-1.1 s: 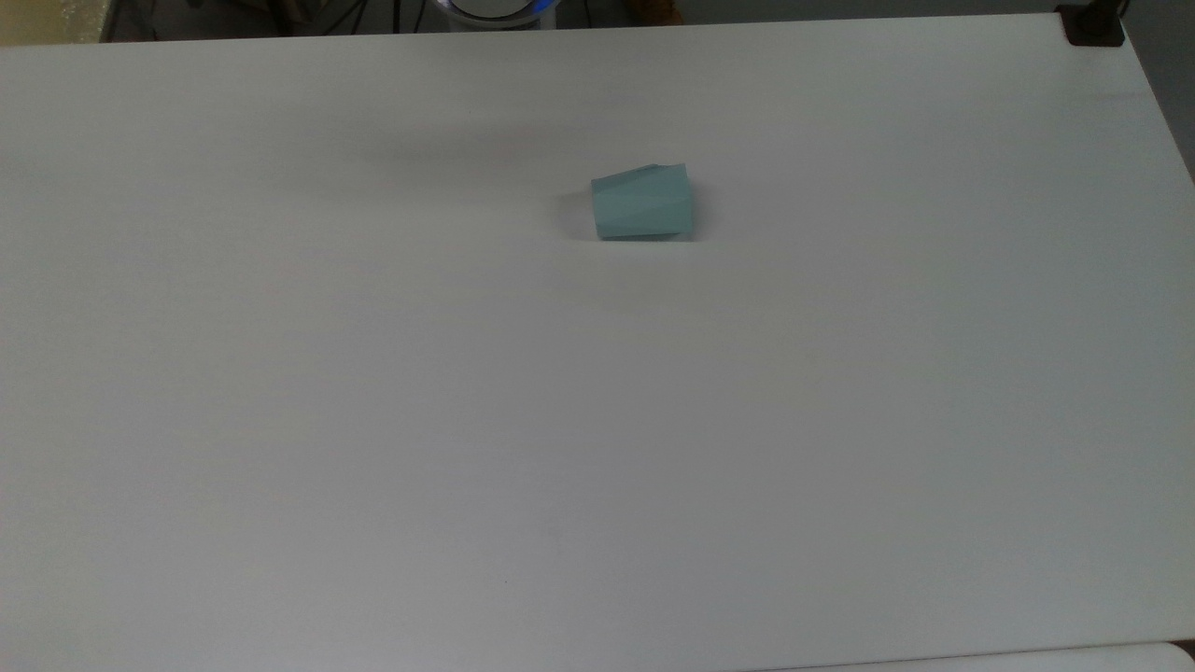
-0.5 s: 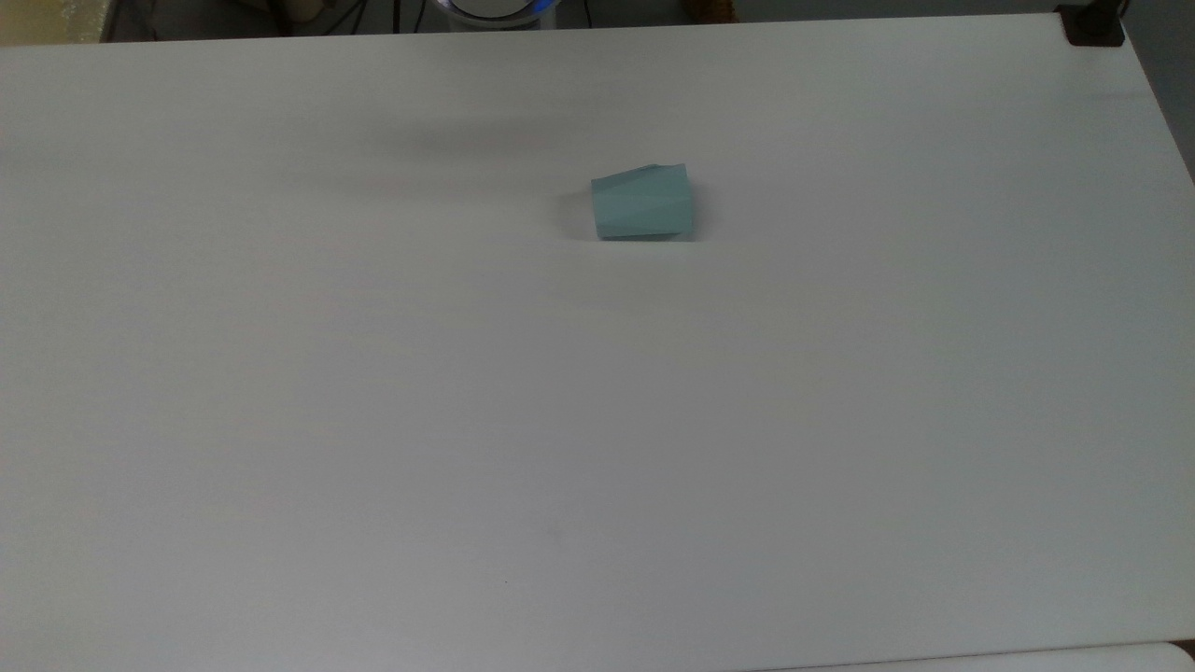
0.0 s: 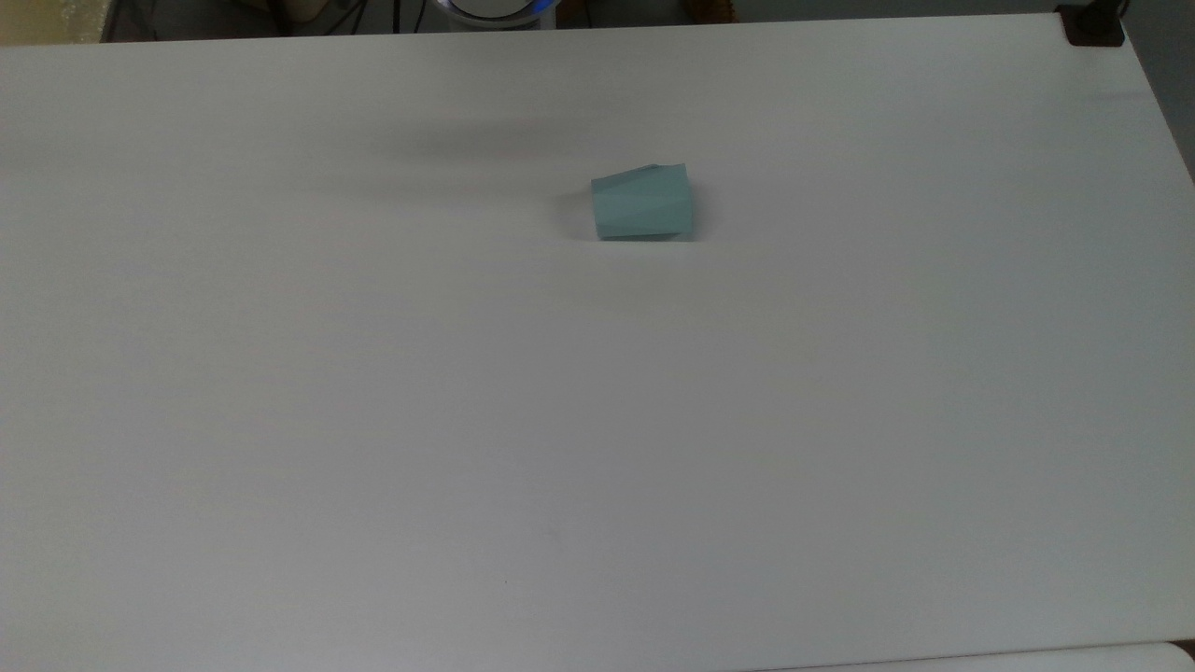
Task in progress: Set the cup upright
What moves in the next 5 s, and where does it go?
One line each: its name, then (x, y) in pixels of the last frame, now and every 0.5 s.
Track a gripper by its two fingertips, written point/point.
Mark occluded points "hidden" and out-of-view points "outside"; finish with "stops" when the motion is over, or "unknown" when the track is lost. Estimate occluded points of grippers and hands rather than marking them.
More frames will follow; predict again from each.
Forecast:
black two-finger gripper: outside outside (566, 49)/(647, 82) (658, 97)/(709, 126) (690, 116)/(727, 152) (685, 137)/(719, 184) (681, 157)/(702, 199) (665, 170)/(680, 208) (651, 179)/(663, 201) (648, 187)/(651, 195) (647, 187)/(651, 192)

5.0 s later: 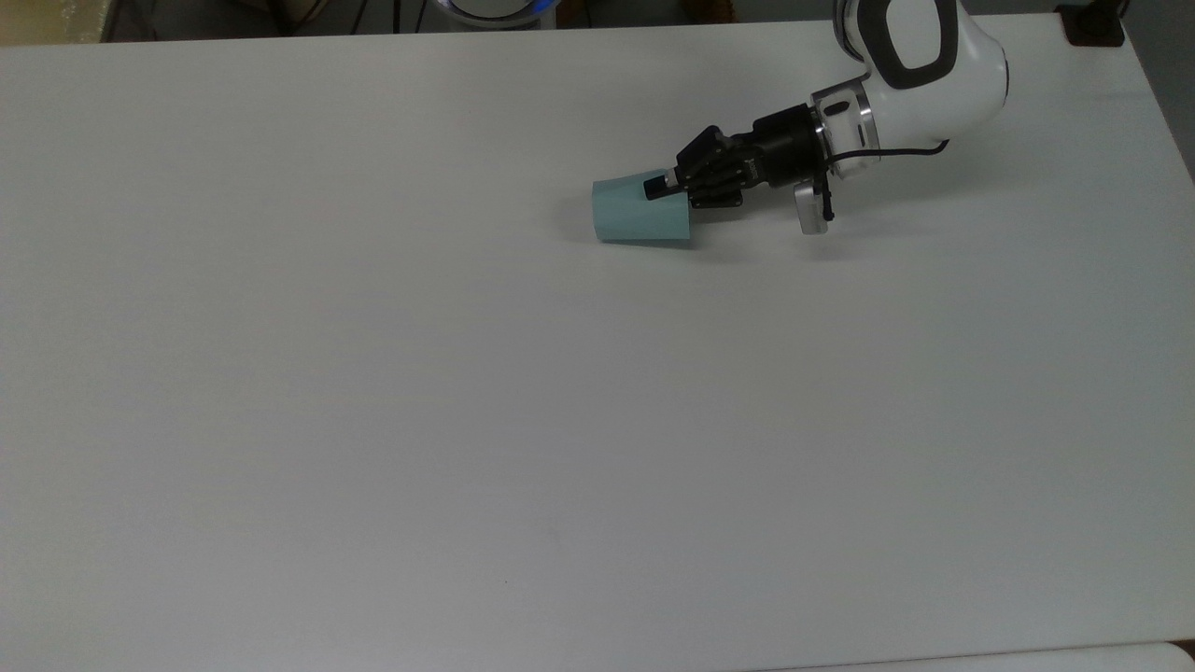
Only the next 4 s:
teal hexagonal cup: (644, 207) (679, 157) (579, 171) (504, 218) (496, 232) (503, 245) stops
black two-finger gripper: (646, 190)/(650, 196) (664, 138)/(668, 144) (547, 164)/(553, 165) (463, 215)/(469, 216) (456, 232)/(462, 234) (464, 241)/(469, 243) (447, 232)/(494, 252) (406, 176)/(495, 209) (335, 109)/(438, 132)

